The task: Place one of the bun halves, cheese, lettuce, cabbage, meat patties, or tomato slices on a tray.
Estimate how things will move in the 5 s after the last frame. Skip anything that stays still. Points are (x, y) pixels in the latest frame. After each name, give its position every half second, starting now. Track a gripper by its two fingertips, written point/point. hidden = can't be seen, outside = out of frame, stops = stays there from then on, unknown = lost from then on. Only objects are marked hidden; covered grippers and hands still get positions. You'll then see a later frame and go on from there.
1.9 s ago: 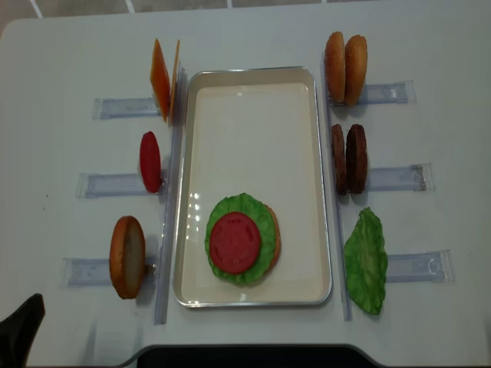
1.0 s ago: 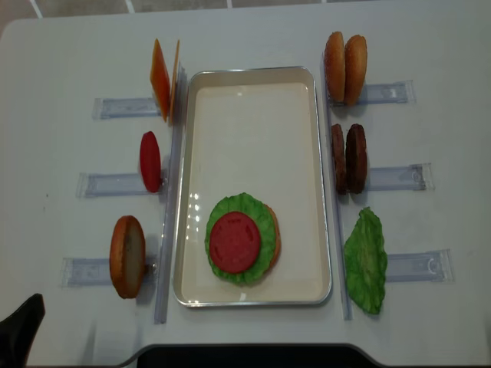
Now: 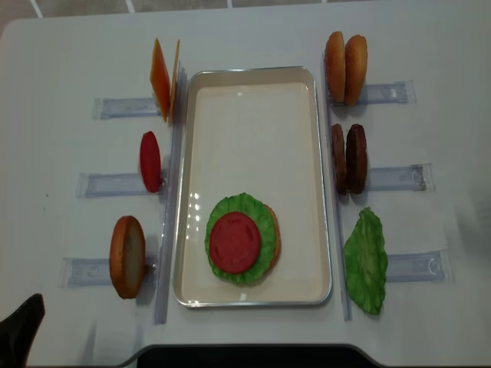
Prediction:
right gripper: outside (480, 80)/(489, 84) (451, 75)/(489, 81) (393, 85)/(440, 89) (346, 107)/(393, 111) (331, 127)/(377, 131) (308, 150)/(353, 149) (313, 146)/(353, 144) (312, 145)/(352, 143) (312, 149)/(352, 146) (312, 153)/(351, 150)

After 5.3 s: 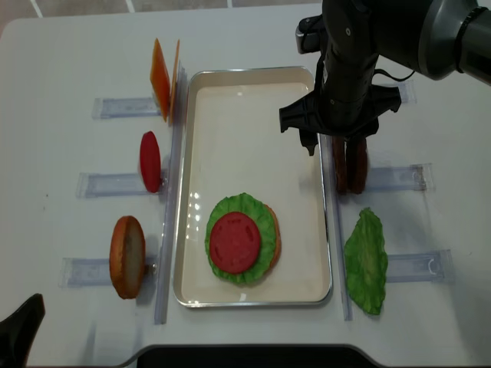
brown meat patty: (339, 159) (340, 159) (340, 159) (341, 159) (343, 159) (343, 156) (329, 156) (305, 163) (281, 170) (257, 178) (242, 199)
right gripper: (311, 156)/(351, 153) (313, 159)/(351, 156) (318, 157)/(351, 154) (327, 155)/(350, 153) (336, 153)/(349, 152) (337, 148)/(349, 146) (326, 147)/(338, 146) (304, 154)/(316, 155) (282, 161)/(293, 164) (261, 170)/(272, 174) (245, 192)/(255, 196)

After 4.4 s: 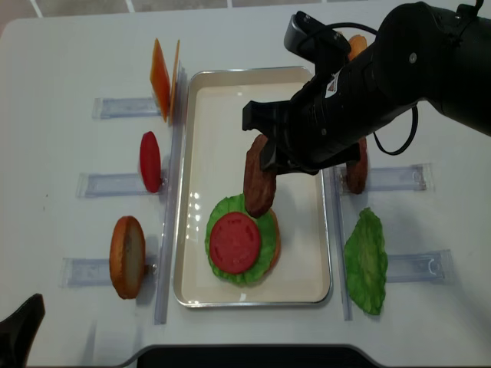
brown meat patty: (259, 176) (244, 196) (228, 217) (223, 226) (222, 229) (225, 230) (228, 231) (229, 231) (230, 231) (232, 229) (235, 228)
right gripper: (262, 168)/(274, 172) (247, 189)/(257, 193) (231, 210)/(241, 215) (225, 219)/(235, 223) (225, 221)/(235, 226) (227, 222)/(237, 226) (230, 222)/(240, 227) (231, 223)/(241, 227) (230, 221)/(244, 227) (229, 217)/(252, 224) (235, 215)/(264, 222)

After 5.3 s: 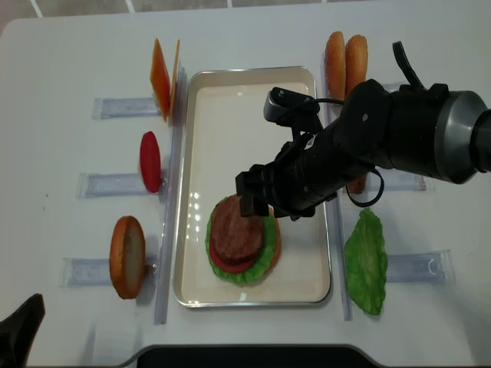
right gripper: (242, 215)/(274, 221) (246, 209)/(280, 211) (266, 182)/(305, 176) (291, 154)/(332, 144) (320, 123)/(361, 115) (401, 74)/(444, 72) (464, 50)/(488, 52) (489, 76)/(489, 79) outside outside outside

